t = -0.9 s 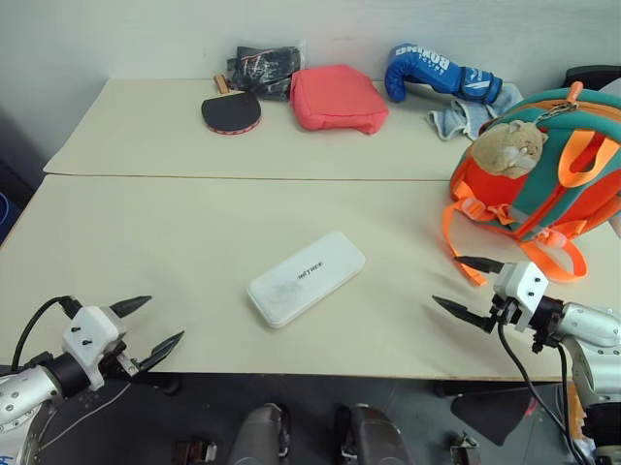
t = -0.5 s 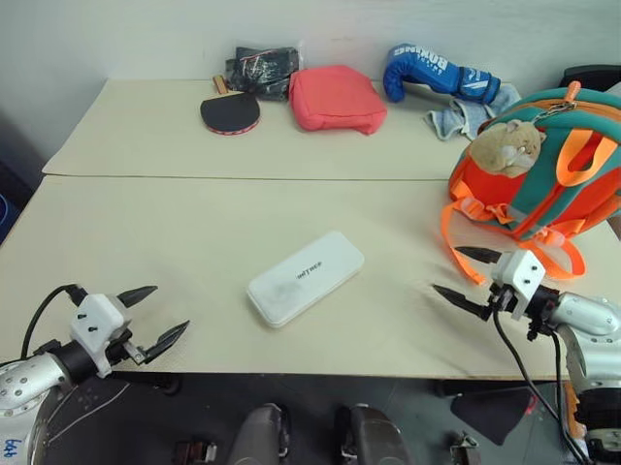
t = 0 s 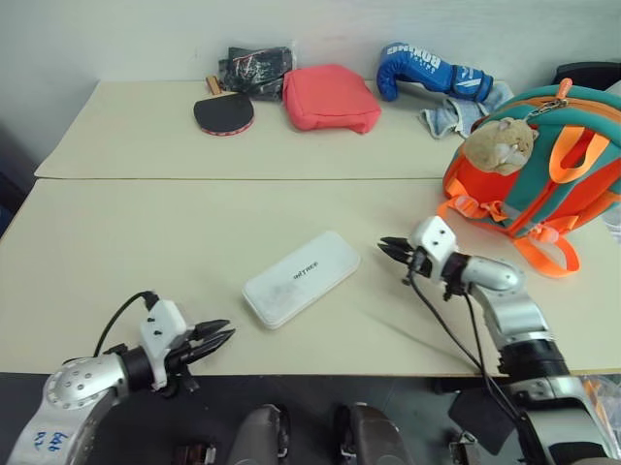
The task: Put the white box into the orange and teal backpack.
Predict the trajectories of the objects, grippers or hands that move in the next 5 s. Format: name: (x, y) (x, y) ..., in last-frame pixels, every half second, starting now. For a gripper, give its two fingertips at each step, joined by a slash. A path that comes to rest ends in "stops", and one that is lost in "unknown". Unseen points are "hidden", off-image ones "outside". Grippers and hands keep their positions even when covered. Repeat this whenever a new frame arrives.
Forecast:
white box: (306, 279) (303, 281) (316, 296) (314, 295) (310, 291) (321, 252) (326, 222) (317, 219) (263, 187) (260, 166) (322, 181)
orange and teal backpack: (545, 170) (545, 170) (545, 170) (545, 170) (545, 170) (545, 170) (545, 170) (535, 172) (486, 186) (456, 206) (449, 214)
tan plush hamster keychain: (507, 148) (507, 148) (507, 148) (507, 148) (507, 148) (507, 148) (507, 148) (486, 148) (413, 169) (396, 205) (396, 222)
left gripper: (230, 322)/(236, 329) (244, 297)/(245, 300) (254, 285)/(254, 289) (264, 286)/(269, 286) (279, 286)/(287, 282) (294, 257)/(301, 252) (295, 231)/(300, 235) (289, 226)/(294, 232) (247, 197)/(253, 202) (242, 183)/(246, 187) (296, 190)/(300, 197)
right gripper: (380, 238)/(376, 244) (357, 255)/(357, 259) (379, 290)/(379, 294) (376, 288)/(376, 292) (371, 286)/(371, 291) (396, 289)/(391, 302) (546, 242)/(506, 263) (499, 183)/(468, 197) (401, 210)/(393, 218) (415, 243)/(409, 250) (425, 258)/(419, 265)

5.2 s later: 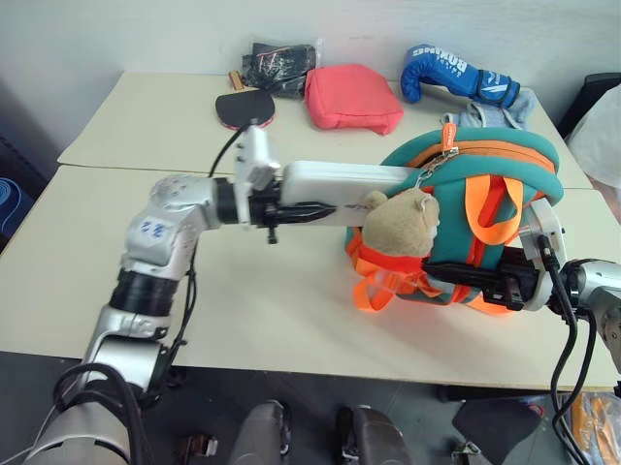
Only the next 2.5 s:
tan plush hamster keychain: (401, 224) (397, 231) (391, 221) (369, 190) (330, 150) (318, 199)
left gripper: (333, 199)/(338, 207) (420, 190)/(419, 207) (369, 187)/(363, 240) (327, 176)/(328, 220) (308, 141)/(319, 161) (309, 190)/(315, 202)
right gripper: (427, 259)/(421, 266) (417, 263)/(411, 270) (416, 255)/(411, 262) (416, 248)/(410, 255) (417, 244)/(411, 251) (421, 247)/(415, 253)

